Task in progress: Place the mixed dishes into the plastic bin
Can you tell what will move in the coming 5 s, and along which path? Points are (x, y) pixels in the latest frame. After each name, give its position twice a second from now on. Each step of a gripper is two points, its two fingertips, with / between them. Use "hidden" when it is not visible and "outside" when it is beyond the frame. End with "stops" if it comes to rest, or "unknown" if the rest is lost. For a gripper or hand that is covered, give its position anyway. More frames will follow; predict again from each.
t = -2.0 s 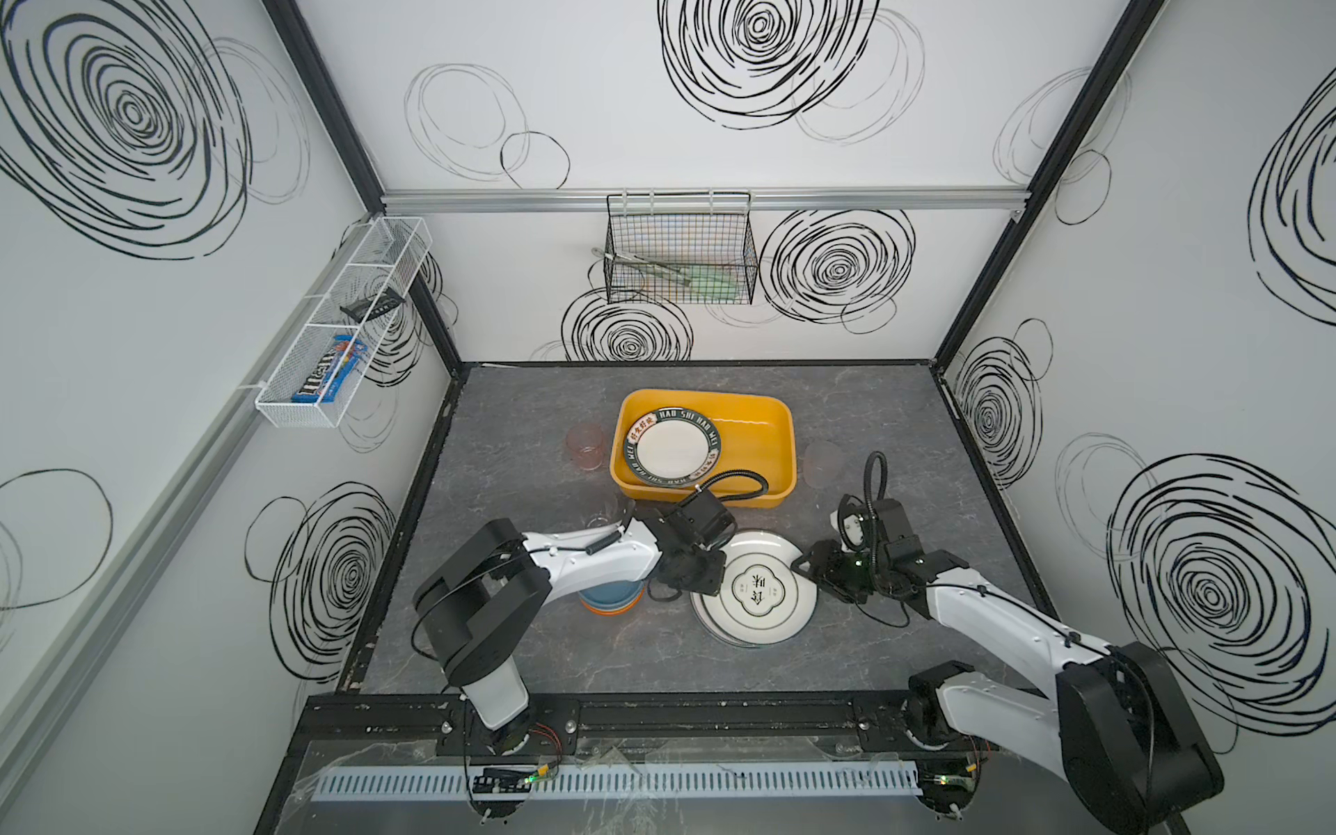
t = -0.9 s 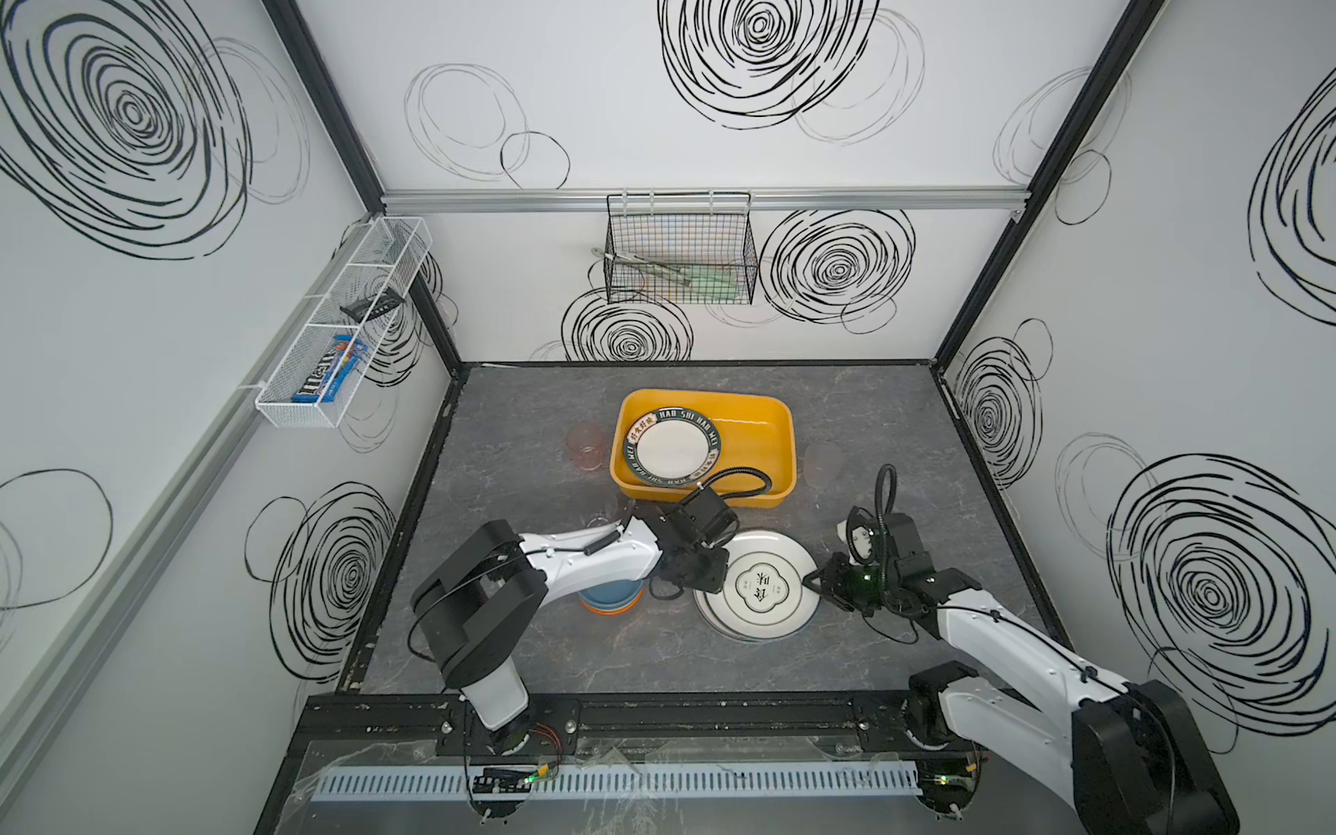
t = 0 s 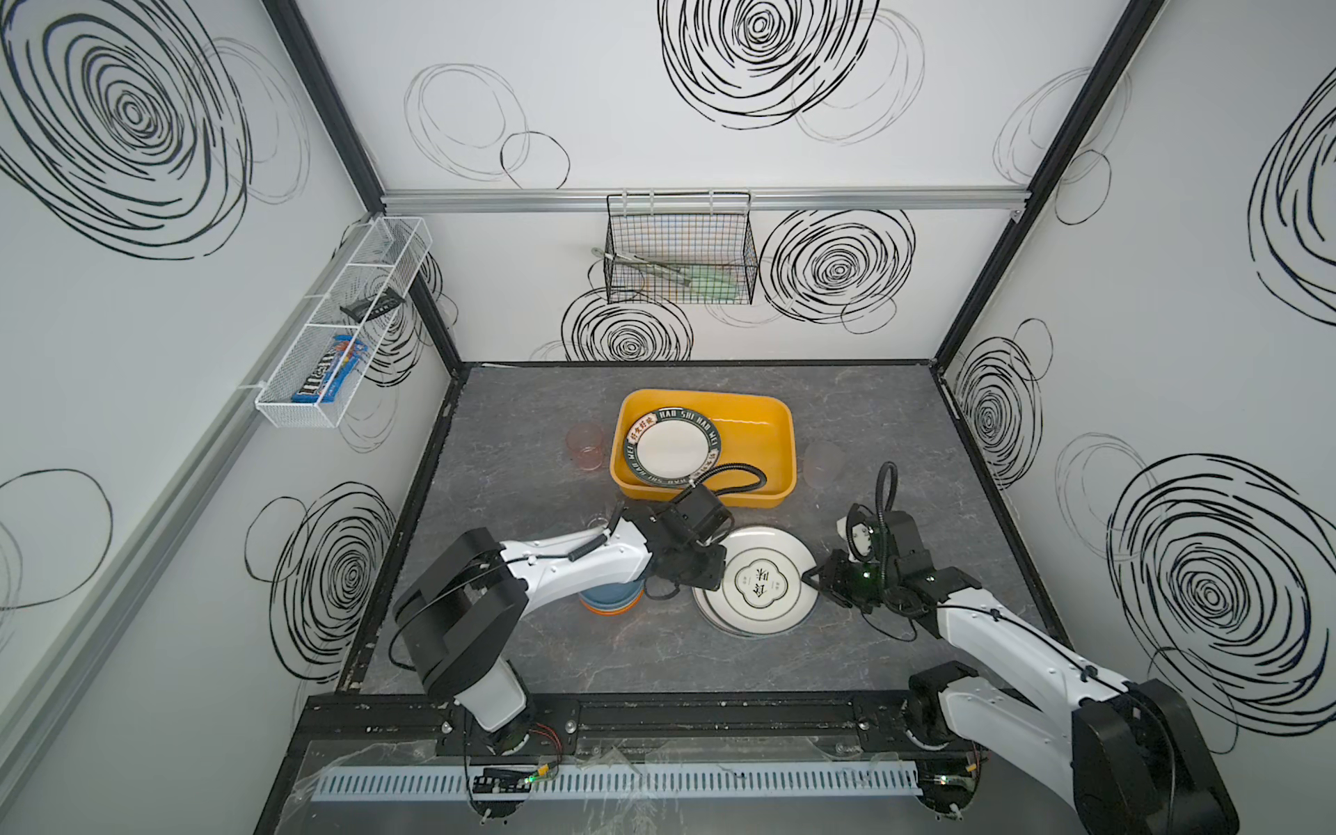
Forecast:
white plate with black emblem: (760, 580) (760, 580) (762, 582) (770, 580) (769, 554) (759, 514) (743, 473) (715, 444) (693, 438) (685, 438) (681, 438)
left gripper: (716, 589)/(722, 578) (715, 593)/(721, 583) (715, 594)/(721, 583) (715, 590)/(721, 580) (696, 565)/(701, 553) (667, 526)/(670, 511) (638, 497)/(641, 481) (626, 493)/(630, 479) (621, 495)/(626, 484) (620, 500)/(624, 490) (620, 504)/(624, 496)
right gripper: (802, 574)/(806, 582) (802, 574)/(806, 582) (803, 575)/(808, 584) (811, 574)/(816, 582) (811, 548)/(815, 556) (803, 508)/(807, 517) (785, 467)/(789, 476) (754, 438)/(758, 445) (729, 430)/(733, 436) (719, 430)/(723, 436) (715, 430)/(719, 436)

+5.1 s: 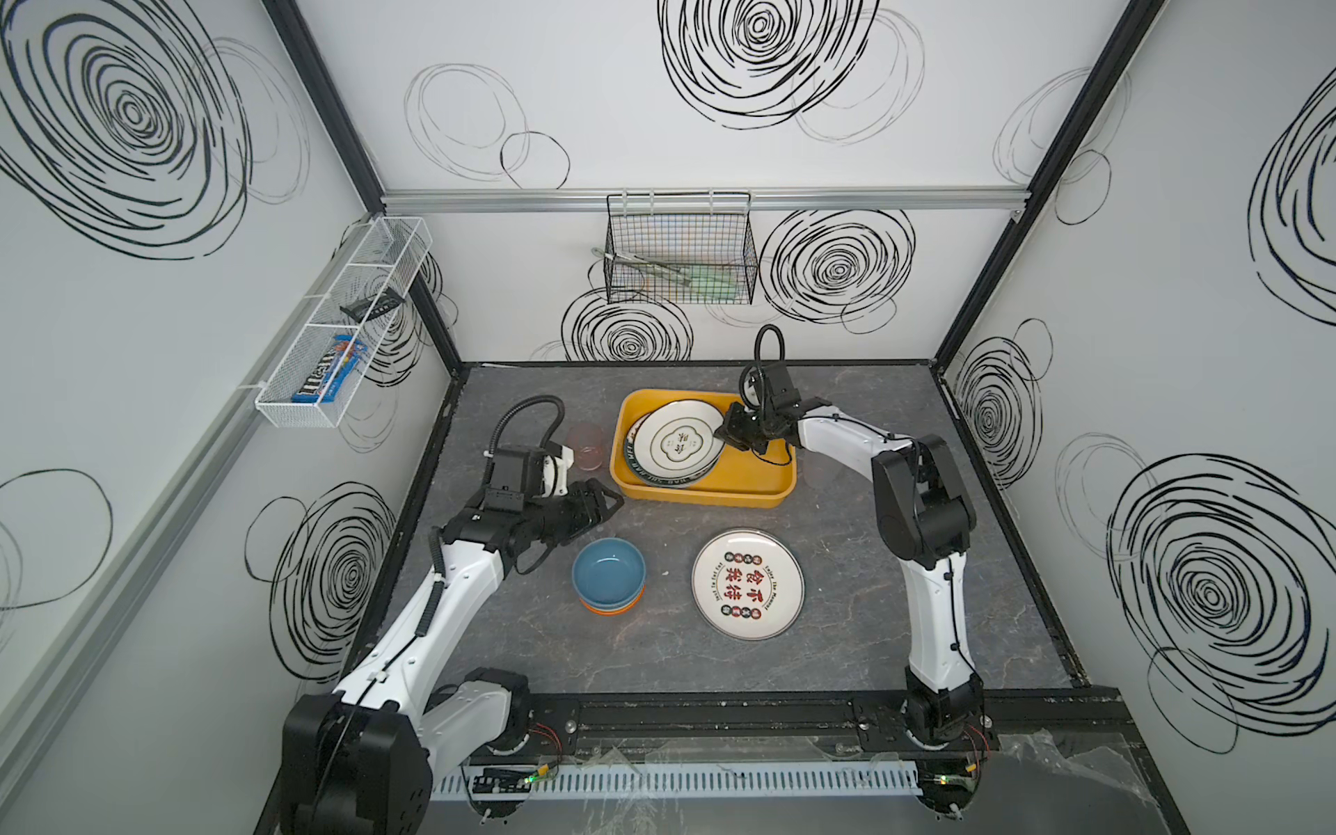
left gripper: (620, 505)/(624, 497) (620, 507)/(624, 499) (620, 509)/(624, 501) (620, 509)/(624, 501) (626, 513)/(630, 503) (651, 538)/(655, 525) (679, 568)/(683, 552) (704, 580)/(707, 563) (714, 582)/(718, 568) (712, 589)/(718, 576) (714, 595)/(720, 582)
right gripper: (714, 430)/(718, 436) (710, 430)/(716, 438) (716, 434)/(722, 442) (720, 436)/(724, 445) (732, 444)/(736, 452) (750, 481)/(754, 491) (778, 514)/(782, 524) (797, 543)/(802, 554) (804, 564)/(808, 574) (802, 568)/(806, 578) (795, 578)/(802, 589)

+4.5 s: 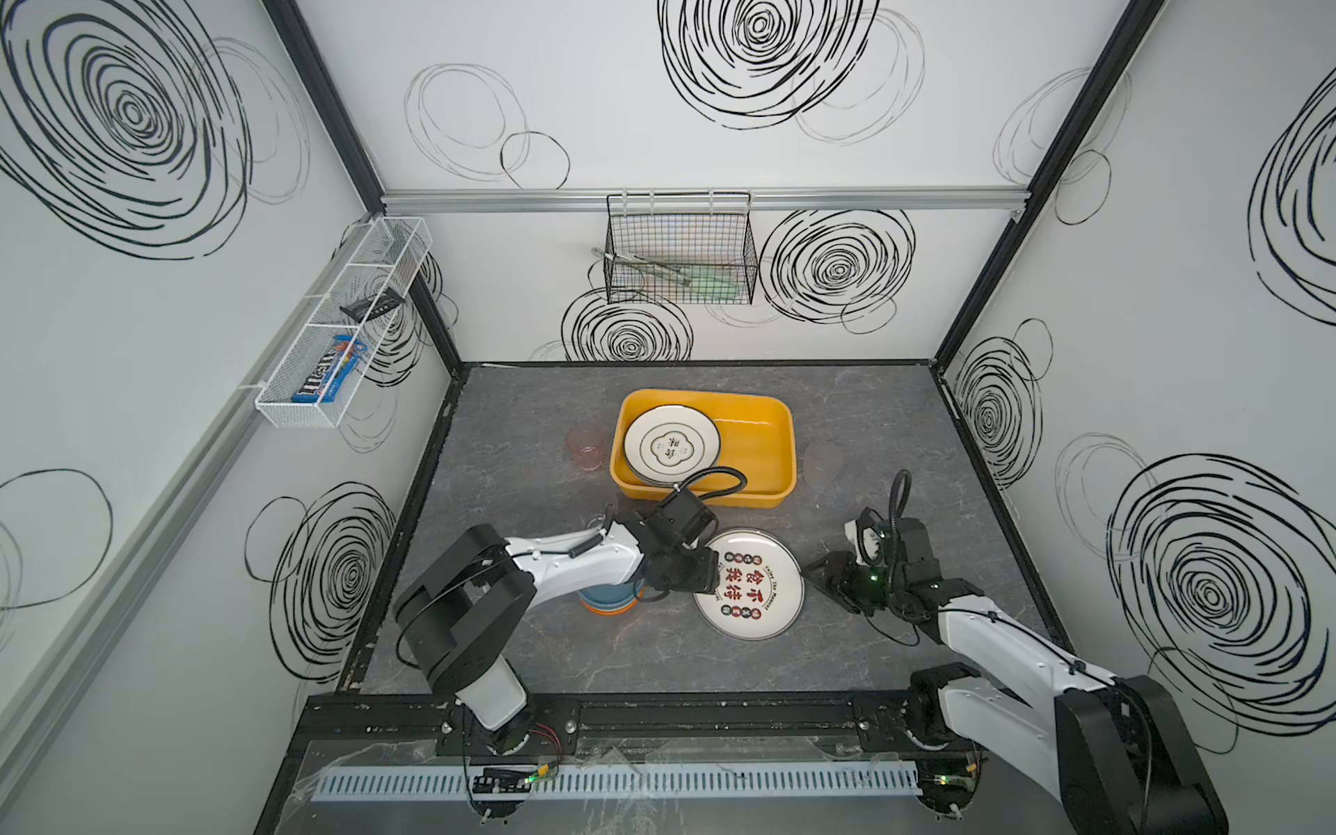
white plate with red characters: (747, 584) (751, 584) (756, 584) (756, 581) (757, 566) (754, 533) (741, 484) (709, 449) (685, 434) (679, 438) (675, 438)
left gripper: (712, 589)/(718, 576) (714, 595)/(720, 582) (716, 597)/(722, 584) (716, 595)/(722, 583) (713, 564)/(718, 549) (682, 530)/(685, 512) (646, 516)/(650, 498) (633, 516)/(637, 502) (625, 519)/(630, 506) stops
right gripper: (802, 568)/(806, 578) (795, 578)/(802, 589) (795, 582)/(802, 591) (799, 582)/(805, 591) (802, 566)/(809, 575) (801, 533)/(806, 541) (785, 484)/(791, 493) (752, 445)/(757, 454) (725, 428)/(729, 435) (716, 430)/(721, 438) (712, 430)/(718, 438)

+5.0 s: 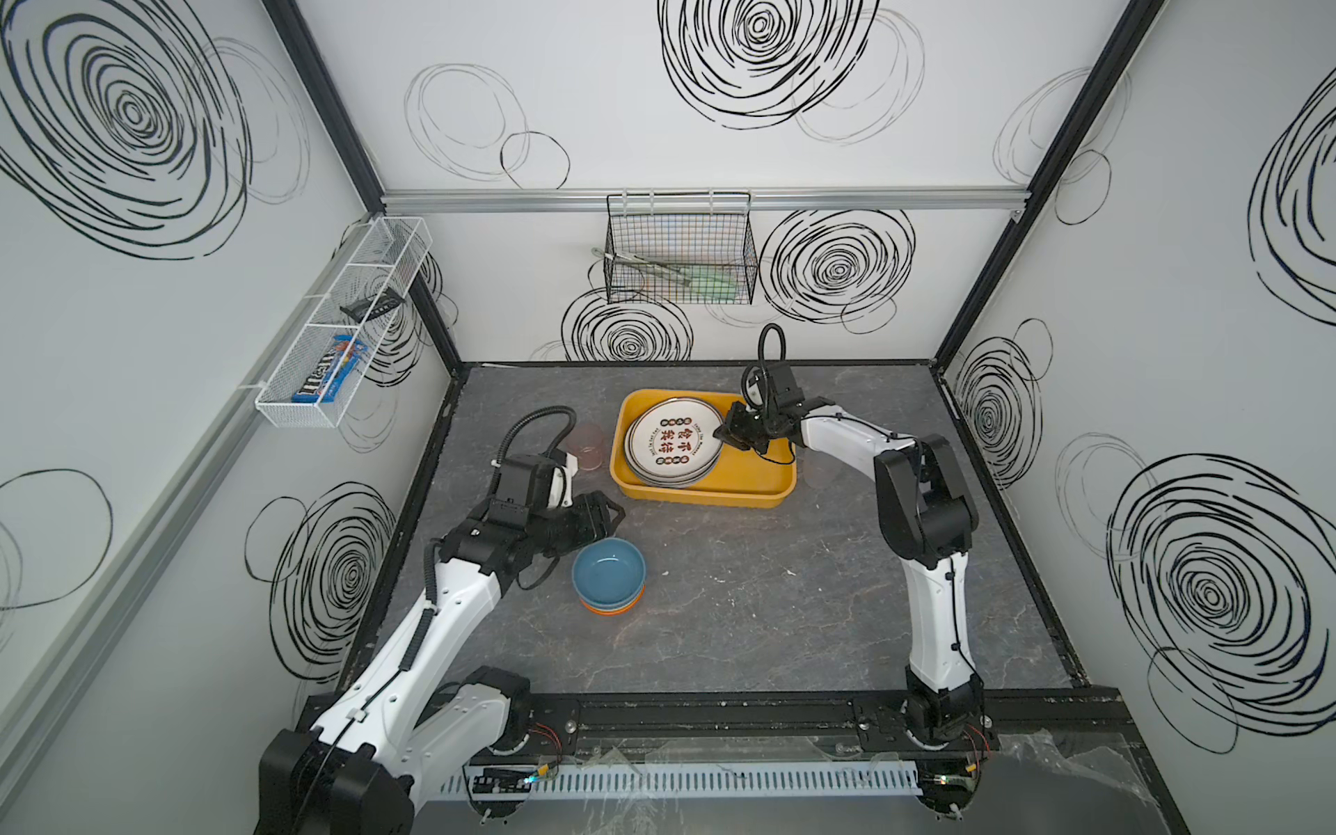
blue bowl: (609, 572) (609, 572) (609, 572) (609, 572) (609, 572) (609, 572) (609, 572) (609, 572) (611, 570) (614, 564) (631, 545)
left gripper: (620, 520)/(624, 509) (620, 520)/(624, 510) (620, 521)/(624, 511) (620, 523)/(624, 513) (619, 525)/(623, 515) (606, 542)/(610, 530) (588, 565)/(594, 551) (583, 578)/(597, 561) (582, 580)/(595, 571) (584, 574)/(597, 566) (599, 557)/(612, 550)
right gripper: (712, 430)/(718, 438) (711, 430)/(716, 438) (710, 430)/(714, 438) (713, 433)/(718, 442) (723, 440)/(728, 449) (729, 459)/(735, 468) (729, 491)/(735, 501) (727, 497)/(733, 507) (728, 497)/(735, 507) (731, 497)/(737, 507) (708, 497)/(714, 507)

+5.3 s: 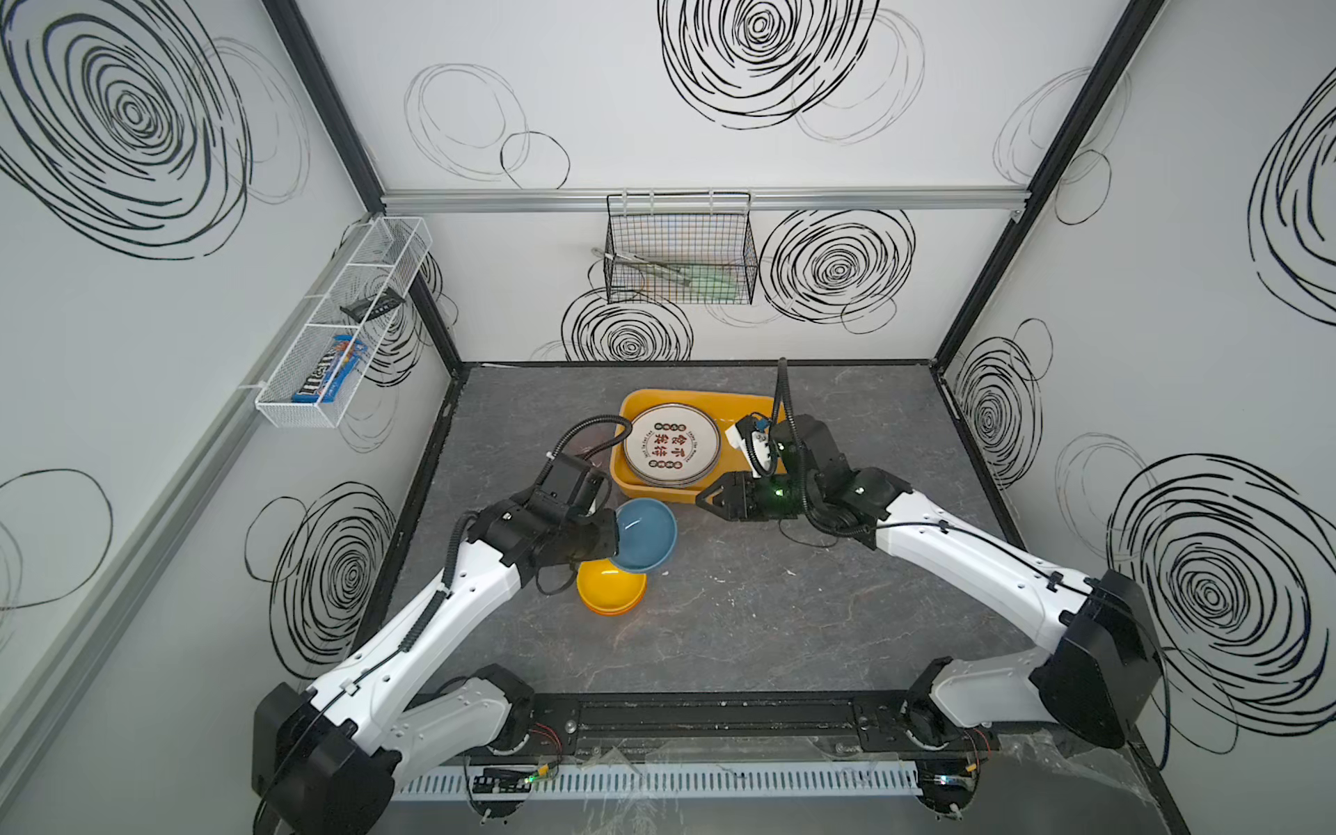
blue bowl: (641, 534) (658, 530) (668, 528) (689, 502) (712, 473) (731, 445) (745, 425) stops
left gripper: (607, 547)/(620, 541) (624, 541)/(637, 534) (632, 536)/(645, 530) (636, 529)/(645, 516) (634, 528)/(639, 512) (622, 538)/(626, 523) (613, 545)/(617, 531) (611, 548)/(615, 534) stops
right gripper: (695, 497)/(701, 507) (676, 511)/(685, 522) (687, 514)/(699, 524) (710, 493)/(721, 502) (733, 466)/(744, 473) (747, 439)/(759, 445) (757, 424)/(767, 428) stops

